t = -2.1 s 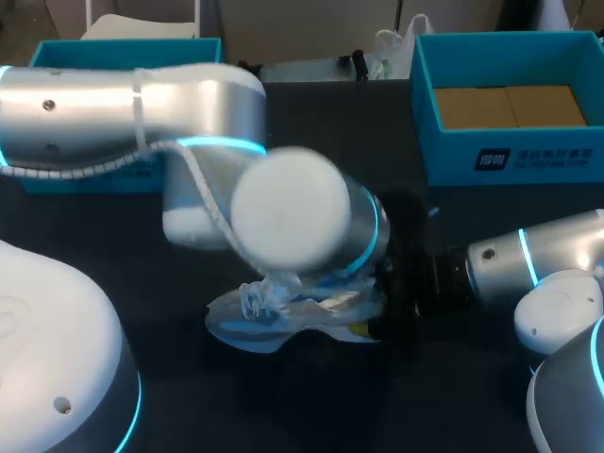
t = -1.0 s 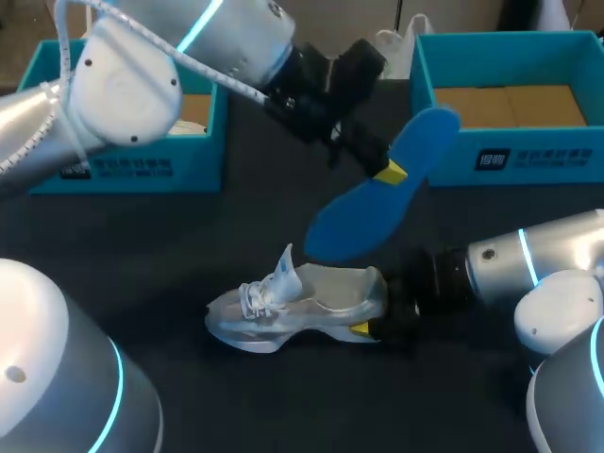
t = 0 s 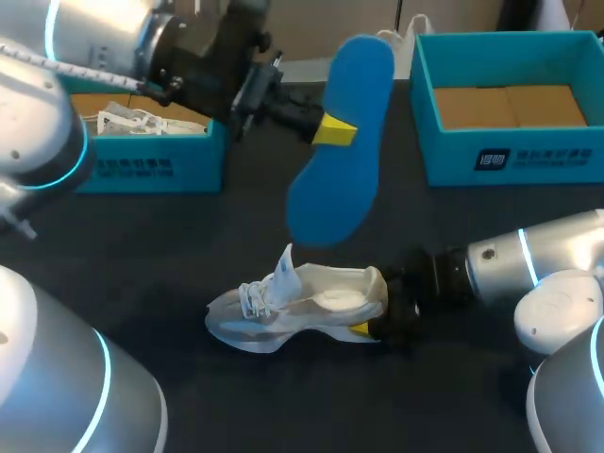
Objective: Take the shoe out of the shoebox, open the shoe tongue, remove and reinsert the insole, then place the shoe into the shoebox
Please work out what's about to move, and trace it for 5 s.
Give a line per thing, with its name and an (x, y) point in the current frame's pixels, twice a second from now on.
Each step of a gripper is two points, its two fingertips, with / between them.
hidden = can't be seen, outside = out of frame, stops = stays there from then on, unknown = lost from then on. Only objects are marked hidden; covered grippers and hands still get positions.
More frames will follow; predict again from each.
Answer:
blue and black insole: (342, 145) (293, 156) (272, 155) (259, 149) (246, 143) stops
robot's left gripper: (354, 135)/(354, 137) (300, 142)/(299, 144) (278, 143)/(277, 146) (244, 139)/(243, 141) (242, 129)/(241, 131) stops
robot's right gripper: (350, 329)/(350, 292) (350, 329)/(350, 292) (350, 329)/(350, 292) (350, 329)/(350, 292) (351, 330)/(350, 292) (368, 327)/(369, 282) (380, 307)/(376, 264) (376, 297)/(376, 254) (365, 294)/(370, 249) (349, 285)/(355, 240) (334, 286)/(337, 243)

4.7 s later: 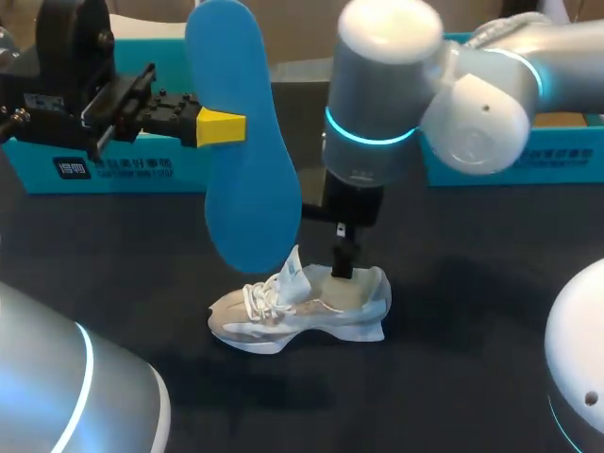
white sneaker: (300, 309) (300, 309) (300, 309) (295, 307) (287, 295) (290, 287) (306, 285) (319, 288) (324, 290) stops
robot's right gripper: (341, 278)/(346, 234) (331, 292)/(334, 249) (333, 299)/(336, 270) (331, 287)/(332, 285) (329, 282)/(330, 280) (325, 280)/(327, 278) (338, 286)/(340, 285) (340, 291)/(343, 291) (345, 298)/(347, 298) (343, 299)/(354, 299) (338, 273)/(382, 276)

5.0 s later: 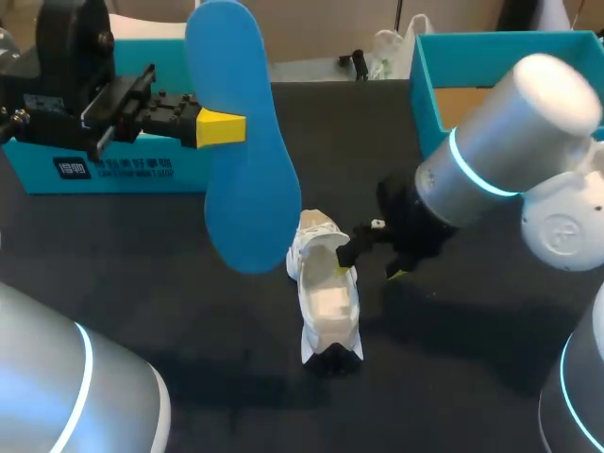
blue and black insole: (245, 141) (245, 141) (245, 141) (245, 141) (248, 135) (261, 132) (272, 140) (278, 165) (287, 172) (297, 177) (307, 180)
robot's left gripper: (244, 127)/(243, 130) (244, 128)/(243, 130) (244, 128)/(243, 130) (244, 128)/(243, 130) (246, 130)/(245, 133) (264, 131)/(264, 135) (275, 140)/(275, 144) (282, 170)/(282, 173) (291, 179)/(291, 181) (302, 186)/(301, 188) (318, 189)/(317, 190)
robot's right gripper: (338, 273)/(382, 276) (341, 233)/(383, 243) (364, 184)/(399, 206) (375, 143)/(393, 178) (387, 141)/(395, 182) (389, 143)/(396, 183) (388, 143)/(395, 184) (388, 142)/(396, 183) (389, 143)/(396, 183) (389, 142)/(396, 183) (360, 137)/(367, 179)

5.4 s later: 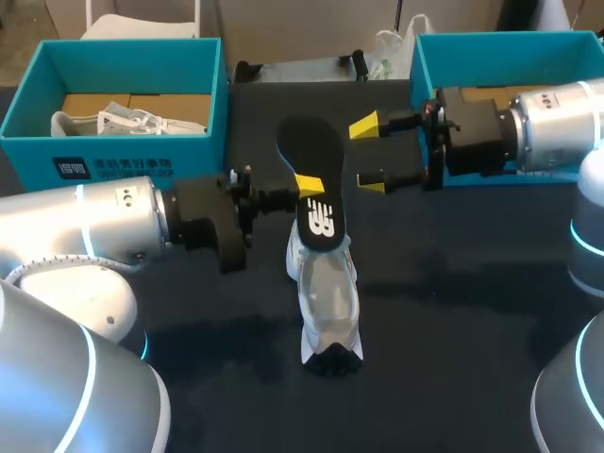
blue and black insole: (313, 181) (318, 185) (319, 185) (318, 182) (317, 177) (318, 180) (320, 182) (324, 192) (325, 196) stops
robot's left gripper: (321, 189)/(321, 190) (326, 193)/(325, 195) (326, 193)/(326, 194) (326, 193)/(326, 194) (326, 193)/(326, 194) (326, 193)/(326, 194) (326, 191)/(324, 198) (292, 166)/(278, 201) (270, 151)/(250, 188) (268, 103)/(236, 142) (303, 90)/(259, 127)
robot's right gripper: (351, 138)/(358, 180) (333, 142)/(341, 183) (321, 151)/(325, 172) (320, 158)/(322, 170) (319, 158)/(321, 166) (320, 161)/(321, 166) (322, 165)/(323, 167) (328, 180)/(328, 182) (328, 186)/(328, 188) stops

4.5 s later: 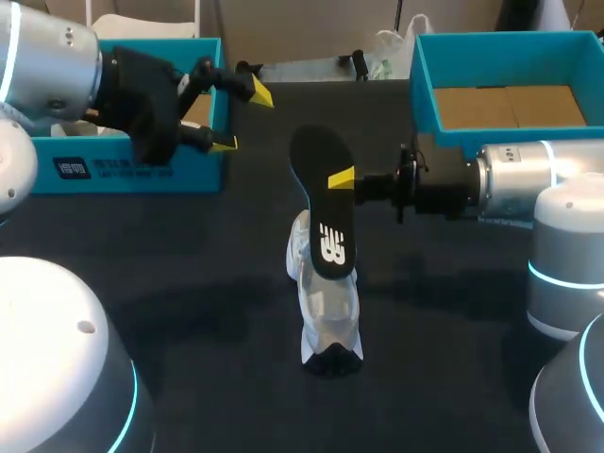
robot's left gripper: (268, 103)/(236, 142) (303, 90)/(259, 127) (351, 81)/(295, 110) (375, 102)/(312, 114) (368, 110)/(304, 119) (322, 136)/(262, 158) (290, 139)/(241, 176) (266, 142)/(233, 185) (263, 159)/(250, 205) (277, 153)/(286, 196) (298, 154)/(304, 191)

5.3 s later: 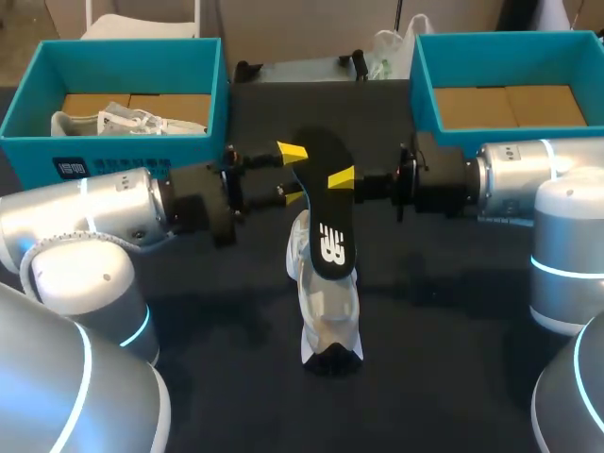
blue and black insole: (326, 199) (326, 199) (326, 199) (326, 199) (326, 200) (324, 204) (316, 211) (299, 234) (276, 267) (283, 289) (290, 311)
robot's left gripper: (305, 156)/(306, 186) (319, 155)/(317, 176) (320, 163)/(317, 179) (322, 169)/(319, 184) (324, 170)/(323, 179) (326, 173)/(325, 176) (317, 179)/(317, 182) (300, 203)/(300, 206) (279, 239)/(279, 243) (292, 255)/(292, 259) (287, 273)/(286, 277)
robot's right gripper: (328, 186)/(329, 187) (328, 186)/(329, 188) (328, 186)/(329, 188) (328, 186)/(329, 188) (328, 186)/(329, 188) (329, 186)/(329, 189) (349, 175)/(353, 194) (387, 171)/(389, 192) (394, 192)/(398, 191) (408, 228)/(410, 201) (409, 255)/(405, 213)

